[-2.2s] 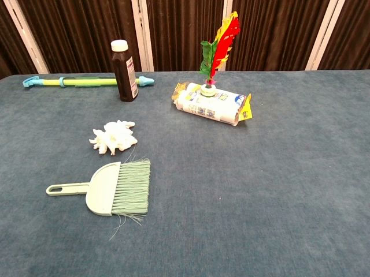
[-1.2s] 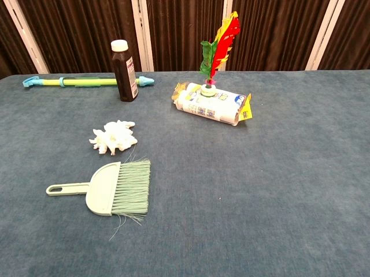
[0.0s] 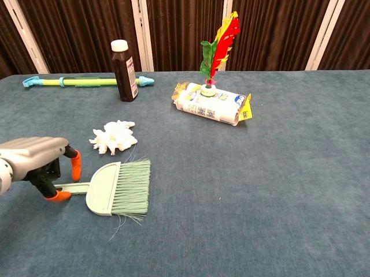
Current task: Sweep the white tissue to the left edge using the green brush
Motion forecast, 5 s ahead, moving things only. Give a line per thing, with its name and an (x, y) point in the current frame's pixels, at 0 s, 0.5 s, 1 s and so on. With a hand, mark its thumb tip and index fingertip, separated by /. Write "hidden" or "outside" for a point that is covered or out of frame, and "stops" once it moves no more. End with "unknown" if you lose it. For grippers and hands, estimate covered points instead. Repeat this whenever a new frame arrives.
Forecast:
green hand brush: (111, 189) (114, 182) (129, 154) (131, 128) (76, 124) (53, 106) (90, 128) (44, 101) (6, 108) (40, 121) (88, 124)
large white tissue wad: (110, 132) (110, 132) (109, 133) (104, 132) (95, 130) (8, 119) hidden (8, 119) stops
small white tissue wad: (101, 144) (101, 144) (100, 144) (97, 143) (74, 139) (40, 137) stops
crumpled white tissue wad: (121, 129) (121, 129) (121, 130) (119, 130) (103, 128) (76, 126) (75, 127) (75, 127) (75, 127) hidden hidden
round white tissue wad: (124, 143) (124, 143) (124, 143) (122, 142) (106, 143) (81, 155) (83, 158) (74, 150) (70, 146) hidden hidden
robot hand with orange fingertips: (69, 195)/(76, 179) (76, 184)/(82, 169) (92, 147)/(97, 135) (97, 121)/(102, 110) (67, 121)/(72, 111) (31, 89)/(36, 78) (52, 117)/(58, 107) outside outside outside (67, 89)/(73, 87)

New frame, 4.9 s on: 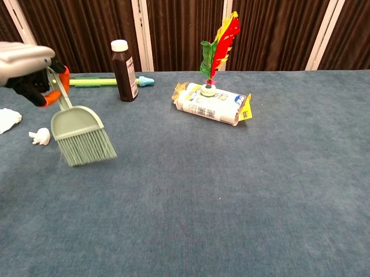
green hand brush: (79, 128) (123, 109) (141, 91) (132, 111) (88, 124) (18, 110) (72, 76) (78, 100) (17, 101) (22, 81) (45, 159)
small white tissue wad: (40, 137) (40, 137) (40, 137) (40, 137) (33, 136) (1, 134) hidden hidden hidden hidden hidden
crumpled white tissue wad: hidden (75, 127) (75, 127) (75, 127) (75, 127) (75, 127) (75, 127) (67, 129) (30, 138) (24, 141) (24, 141)
round white tissue wad: hidden (88, 145) (88, 145) (88, 145) (73, 147) (11, 155) (9, 159) stops
robot hand with orange fingertips: (59, 93)/(65, 92) (101, 73)/(106, 70) (128, 53)/(135, 53) (120, 79)/(127, 80) (89, 93)/(97, 93) outside (53, 40)/(62, 42) (78, 69)/(85, 70) outside (0, 45)/(4, 45) (32, 111)/(43, 116)

